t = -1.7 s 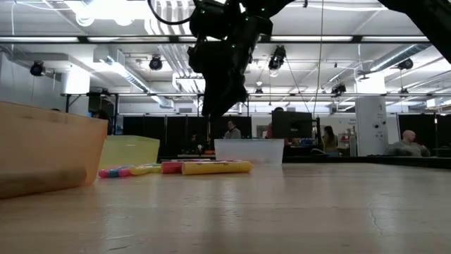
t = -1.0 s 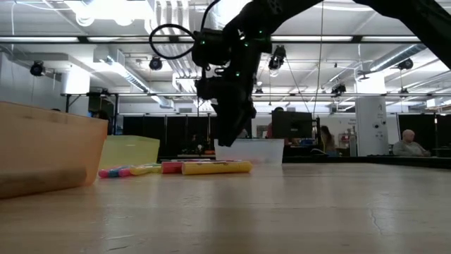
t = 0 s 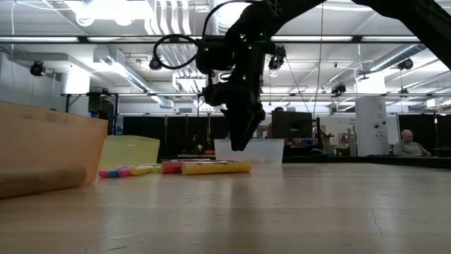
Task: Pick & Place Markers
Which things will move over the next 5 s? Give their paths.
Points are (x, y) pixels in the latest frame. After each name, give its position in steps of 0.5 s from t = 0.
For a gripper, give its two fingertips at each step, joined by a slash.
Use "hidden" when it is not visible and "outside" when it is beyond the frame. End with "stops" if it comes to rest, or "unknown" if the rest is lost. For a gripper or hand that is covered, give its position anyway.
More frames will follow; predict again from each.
white marker with red cap: (214, 164) (214, 164) (214, 164) (214, 164) (214, 164) (214, 164) (214, 164) (206, 131) (230, 123) (249, 135) (246, 162)
robot's right gripper: (235, 150)/(240, 150) (237, 150)/(241, 151) (240, 151)/(244, 152) (239, 155)/(241, 155) (234, 166)/(237, 164) (221, 165)/(225, 164) (230, 169)/(232, 169) (222, 134)/(224, 135) (242, 126)/(243, 126) (258, 137)/(260, 137) (245, 129)/(248, 130)

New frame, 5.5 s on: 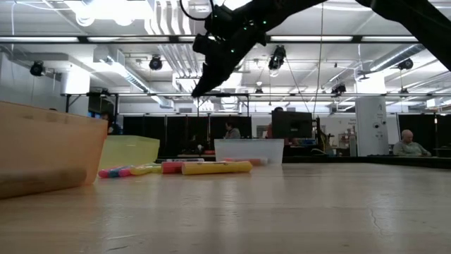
white marker with black cap: (179, 164) (179, 164) (179, 164) (179, 164) (179, 164) (179, 164) (179, 161) (178, 153) (196, 143) (226, 131) (245, 124)
robot's left gripper: outside outside (167, 45)/(174, 34) (177, 118)/(185, 113) (175, 153)/(183, 152) (171, 169)/(179, 169) (172, 168)/(177, 168) (171, 164)/(173, 164) (187, 136)/(188, 135) (229, 118)/(231, 118) (238, 135)/(239, 135)
robot's right gripper: (193, 96)/(194, 97) (199, 55)/(200, 61) outside outside outside outside outside outside outside outside outside

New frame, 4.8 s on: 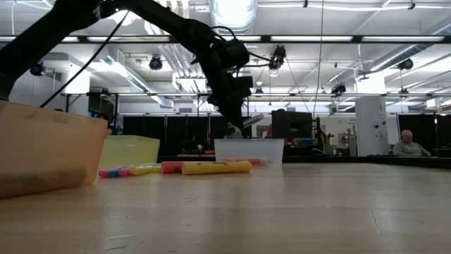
robot's left gripper: (237, 128)/(239, 128) (237, 133)/(241, 134) (228, 123)/(234, 121) (213, 80)/(218, 74) (166, 36)/(170, 24) (148, 3)/outside outside outside outside outside outside
robot's right gripper: outside outside outside outside outside outside (221, 33)/(222, 40) (214, 88)/(218, 98) (221, 141)/(220, 145) (232, 159)/(229, 160) (229, 158)/(226, 157)

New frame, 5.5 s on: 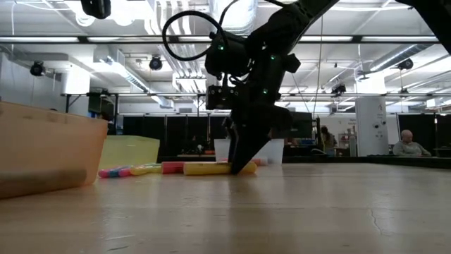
thick yellow highlighter: (220, 168) (206, 150) (164, 34) hidden hidden hidden hidden hidden (68, 4) (29, 27) (15, 84)
robot's left gripper: outside outside outside outside outside outside outside outside (85, 18)/(89, 11) (35, 38)/(41, 29) (12, 109)/(18, 102)
robot's right gripper: (234, 175)/(231, 173) (220, 155)/(220, 156) (168, 34)/(170, 40) outside outside outside outside outside/(175, 13) (193, 34)/(200, 50) (204, 50)/(211, 61) (208, 55)/(215, 65)

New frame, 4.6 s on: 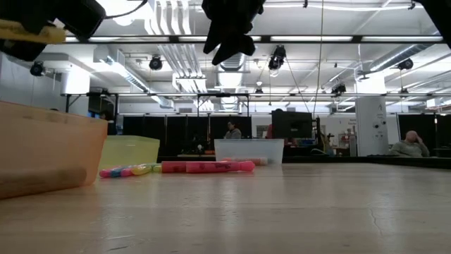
thick yellow highlighter: (21, 31) (14, 97) hidden hidden hidden hidden hidden hidden hidden hidden hidden
thick pink highlighter: (220, 167) (220, 167) (220, 167) (220, 167) (220, 167) (221, 167) (216, 154) (210, 138) (204, 123) hidden hidden
robot's left gripper: (32, 46)/(38, 38) (16, 116)/(24, 108) (27, 112)/(42, 93) (108, 45)/(118, 24) outside outside outside outside outside outside outside
robot's right gripper: (206, 52)/(213, 63) (207, 55)/(215, 65) (209, 55)/(216, 66) (227, 92)/(227, 97) (241, 136)/(237, 139) (251, 160)/(245, 160) (250, 176)/(245, 175) (242, 171)/(241, 171) (224, 128)/(224, 131) (195, 8)/(196, 13) outside

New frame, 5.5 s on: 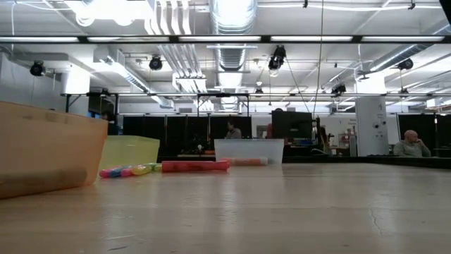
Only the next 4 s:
thick pink highlighter: hidden hidden hidden (75, 1) (37, 30) (8, 78) (6, 134) (6, 159) (6, 159)
robot's left gripper: outside outside outside outside (55, 44)/(62, 36) outside outside/(1, 114) (39, 83)/(52, 64) (130, 2)/outside
robot's right gripper: outside outside outside outside outside outside/(182, 1) outside/(182, 0) (189, 6)/(191, 23) (202, 75)/(201, 82)

